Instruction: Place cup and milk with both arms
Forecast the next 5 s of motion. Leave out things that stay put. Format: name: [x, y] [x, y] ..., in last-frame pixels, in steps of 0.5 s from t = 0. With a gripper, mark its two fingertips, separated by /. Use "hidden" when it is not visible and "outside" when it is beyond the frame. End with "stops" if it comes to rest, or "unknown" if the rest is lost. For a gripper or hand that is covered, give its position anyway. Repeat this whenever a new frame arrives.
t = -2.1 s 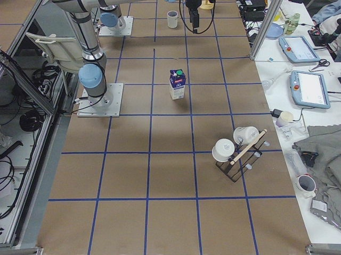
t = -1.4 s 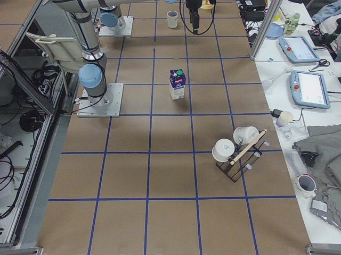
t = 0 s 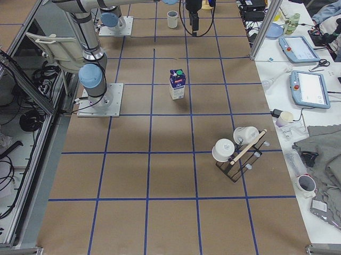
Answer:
white cup: [173, 20] [173, 20] [173, 20] [173, 20] [173, 20] [173, 20] [173, 20] [177, 18] hidden hidden [201, 30]
robot's left gripper: outside outside outside outside/[178, 5] [169, 5]/[173, 11] [168, 10]/[172, 16] [170, 14]/[172, 17] [175, 14]/[175, 14] [188, 8]/[188, 9] [195, 14]/[196, 14] [197, 28]/[198, 28]
robot's right gripper: [192, 26]/[194, 36] [192, 26]/[194, 36] [192, 27]/[194, 37] [192, 27]/[194, 37] [192, 29]/[194, 39] [192, 30]/[194, 40] [187, 41]/[190, 52] stops

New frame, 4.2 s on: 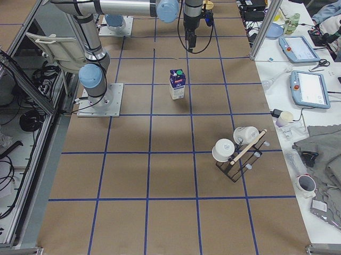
white cup: hidden hidden [200, 33] [199, 43] [198, 52] stops
blue and white milk carton: [177, 84] [177, 84] [177, 84] [177, 84] [177, 84] [177, 84] [177, 84] [177, 84] [178, 84] [185, 79] [201, 66]
robot's left gripper: [192, 9]/[192, 10] [196, 18]/[197, 18] [196, 33]/[197, 33] [193, 44]/[194, 44] [194, 47]/[195, 48] [193, 33]/[200, 39] [197, 7]/[202, 13] outside outside outside outside
robot's right gripper: [187, 40]/[190, 51] [187, 40]/[190, 51] [187, 40]/[190, 51] [187, 40]/[190, 51] [187, 40]/[190, 51] [187, 40]/[190, 51] [184, 47]/[188, 58] [178, 66]/[181, 77] [175, 71]/[177, 80] [180, 71]/[181, 75] [198, 55]/[199, 59]

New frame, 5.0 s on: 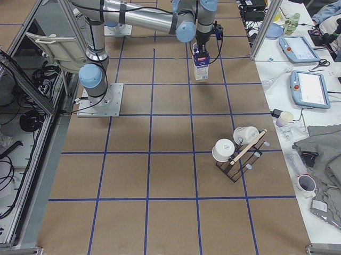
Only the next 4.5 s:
blue and white milk carton: [201, 65] [200, 61] stops
robot's right gripper: [198, 55]/[199, 59] [201, 46]/[201, 50] [198, 47]/[198, 51] [199, 43]/[199, 50] [196, 32]/[196, 42] [190, 27]/[190, 37] stops

